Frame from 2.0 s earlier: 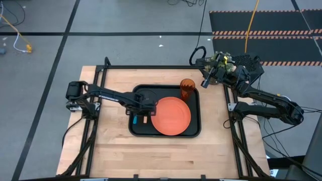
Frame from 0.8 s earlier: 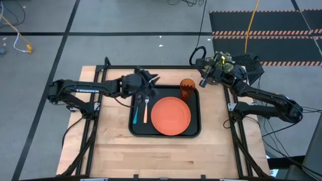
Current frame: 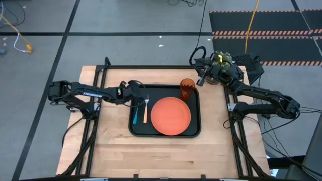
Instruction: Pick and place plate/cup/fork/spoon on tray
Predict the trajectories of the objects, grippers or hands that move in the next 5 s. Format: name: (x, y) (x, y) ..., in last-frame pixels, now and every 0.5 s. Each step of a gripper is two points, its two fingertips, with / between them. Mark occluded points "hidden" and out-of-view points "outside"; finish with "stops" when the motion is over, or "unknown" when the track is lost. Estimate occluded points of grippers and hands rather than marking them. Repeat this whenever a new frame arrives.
spoon with blue handle: (137, 109) (137, 109) (137, 109) (137, 109) (137, 109) (138, 104) stops
robot's left gripper: (139, 87)/(140, 89) (140, 91)/(142, 92) (140, 95)/(142, 96) (137, 95)/(139, 96) (138, 94)/(140, 95) (139, 96)/(141, 97) stops

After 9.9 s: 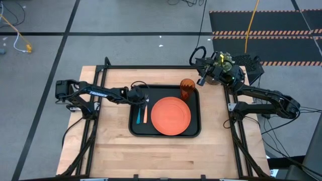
robot's left gripper: (141, 99)/(142, 99) (141, 98)/(142, 99) (142, 95)/(142, 95) (150, 78)/(150, 79) (152, 82)/(152, 83) (140, 69)/(141, 70) (139, 65)/(140, 66) (141, 70)/(141, 71) (139, 72)/(140, 73) (142, 76)/(142, 77) (140, 80)/(140, 80)
robot's right gripper: (194, 62)/(196, 58) (194, 62)/(196, 58) (194, 62)/(196, 58) (193, 62)/(196, 58) (191, 64)/(193, 60) (187, 67)/(189, 63) (195, 85)/(196, 82) (200, 102)/(201, 99) (200, 106)/(200, 103) stops

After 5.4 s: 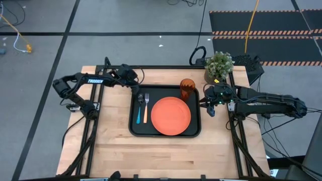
robot's left gripper: (138, 83)/(139, 84) (139, 86)/(139, 87) (137, 86)/(137, 86) (137, 85)/(137, 86) (139, 77)/(140, 77) (136, 77)/(136, 78) (136, 74)/(136, 75) (135, 73)/(136, 73) (135, 73)/(136, 73) (135, 76)/(135, 77) (129, 81)/(129, 82)
robot's right gripper: (198, 105)/(199, 102) (198, 105)/(199, 102) (198, 105)/(199, 102) (200, 106)/(201, 103) (200, 106)/(200, 102) (202, 108)/(203, 105) (207, 114)/(208, 112) (202, 117)/(204, 114) (198, 116)/(200, 114) (207, 117)/(208, 115) (201, 111)/(202, 108)

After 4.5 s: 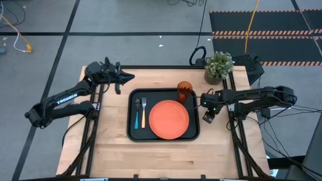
robot's left gripper: (135, 76)/(135, 77) (129, 81)/(129, 82) (131, 93)/(131, 94) (133, 99)/(133, 100) (129, 104)/(129, 104) (126, 110)/(126, 110) (123, 110)/(123, 110) (122, 111)/(122, 111) (125, 113)/(124, 113) stops
robot's right gripper: (207, 117)/(208, 115) (201, 111)/(202, 108) (198, 104)/(199, 100) (195, 105)/(195, 102) (204, 100)/(204, 100) (210, 94)/(210, 94) (210, 103)/(210, 103) (205, 105)/(205, 105) (204, 107)/(204, 107) (201, 109)/(201, 109) (200, 110)/(200, 110)

